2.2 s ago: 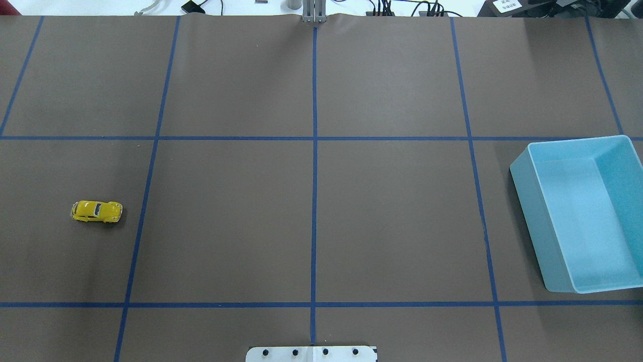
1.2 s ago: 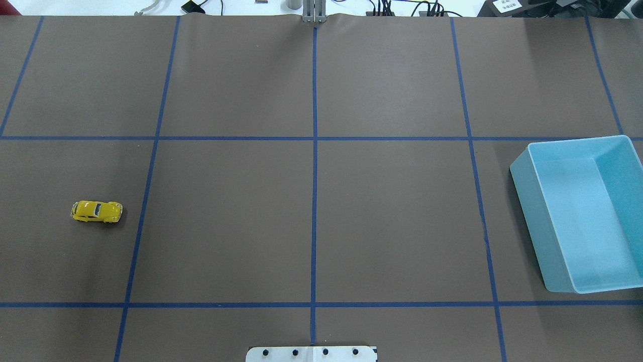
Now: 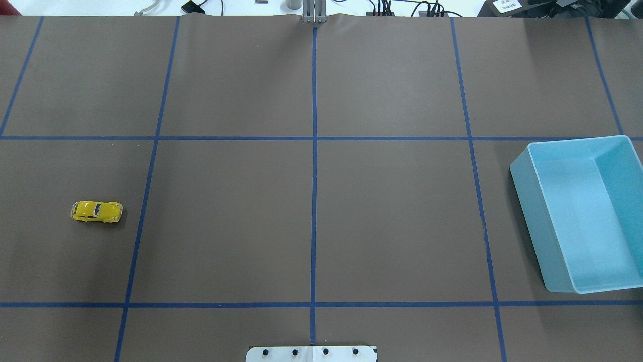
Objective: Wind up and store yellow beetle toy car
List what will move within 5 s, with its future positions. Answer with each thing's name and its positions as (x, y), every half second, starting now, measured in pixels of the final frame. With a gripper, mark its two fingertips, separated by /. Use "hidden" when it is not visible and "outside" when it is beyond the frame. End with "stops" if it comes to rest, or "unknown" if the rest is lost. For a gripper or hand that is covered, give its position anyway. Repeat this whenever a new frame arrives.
robot's left gripper: outside outside outside (3, 176)/(17, 207) (46, 196)/(54, 233) (63, 221)/(64, 260) (64, 214)/(56, 255) (62, 190)/(57, 230) (83, 186)/(78, 225) (88, 198)/(79, 236) (85, 197)/(75, 235)

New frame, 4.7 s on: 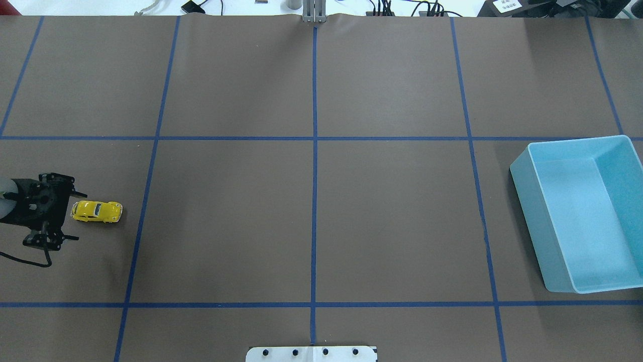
yellow beetle toy car: (97, 211) (97, 211) (97, 211) (97, 211) (97, 211) (97, 211) (97, 211) (100, 204) (120, 185) (158, 176) (189, 177)
robot's left gripper: (86, 199)/(76, 237) (86, 194)/(76, 232) (94, 190)/(85, 226) (94, 192)/(85, 228) (96, 197)/(87, 230) (98, 197)/(89, 230) (100, 198)/(92, 229) (101, 202)/(97, 219) (111, 181)/(107, 199) (162, 169)/(158, 187) (196, 168)/(192, 185)

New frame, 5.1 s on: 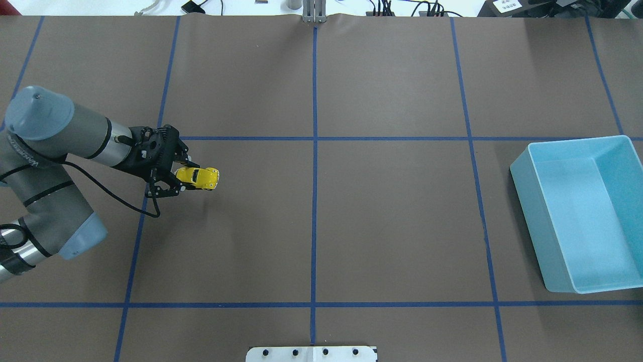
yellow beetle toy car: (196, 177) (199, 187) (195, 190) (187, 192) (181, 193) (174, 193) (171, 192) (166, 193) (164, 195) (173, 197) (250, 202)
robot's left gripper: (198, 170)/(194, 188) (201, 181)/(197, 198) (196, 186)/(192, 202) (190, 186)/(186, 203) (183, 188)/(179, 205) (176, 188)/(172, 204) (171, 186)/(167, 202) (168, 187)/(164, 204) (165, 188)/(161, 205) (163, 183)/(155, 212) (161, 179)/(152, 214)

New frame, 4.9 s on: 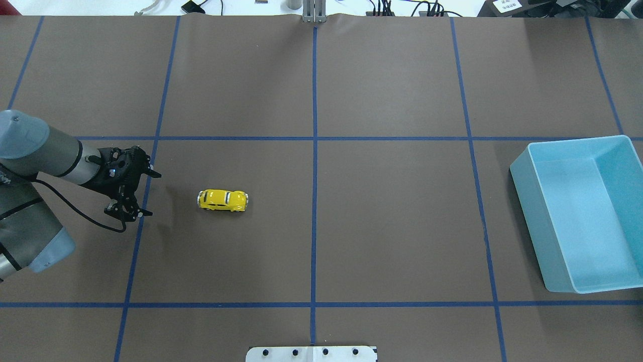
yellow beetle toy car: (223, 200) (315, 205) (377, 209) (386, 210) stops
robot's left gripper: (161, 180)/(152, 214) (155, 174)/(147, 209) (138, 165)/(131, 200) (77, 165)/(75, 200) outside outside outside outside outside outside outside
robot's right gripper: outside outside outside outside outside outside outside (594, 130)/(624, 110) (526, 138)/(546, 106) (457, 171)/(463, 133) (426, 195)/(424, 158)

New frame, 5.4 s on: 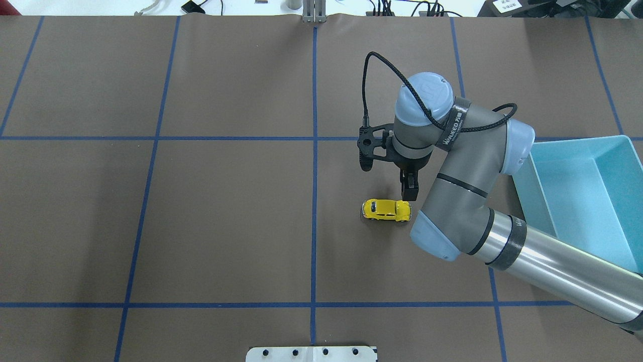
yellow beetle toy car: (386, 210) (386, 210) (386, 210) (386, 210) (386, 210) (386, 210) (383, 207) (393, 194) (426, 178) (500, 180) (574, 182)
robot's right gripper: (409, 197)/(407, 161) (399, 215)/(396, 179) (401, 233)/(399, 196) (407, 242)/(405, 205) (409, 240)/(407, 204) (412, 232)/(410, 196) (404, 224)/(403, 197) (402, 215)/(402, 194) (451, 185)/(451, 163) (546, 157)/(547, 136) (634, 190)/(638, 170)

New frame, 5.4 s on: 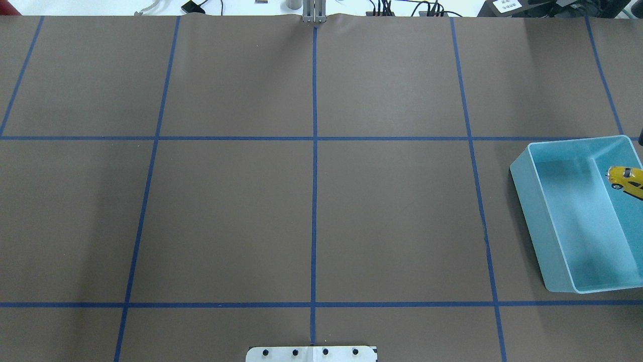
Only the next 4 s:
yellow beetle toy car: (632, 183) (631, 184) (609, 191) (587, 200) stops

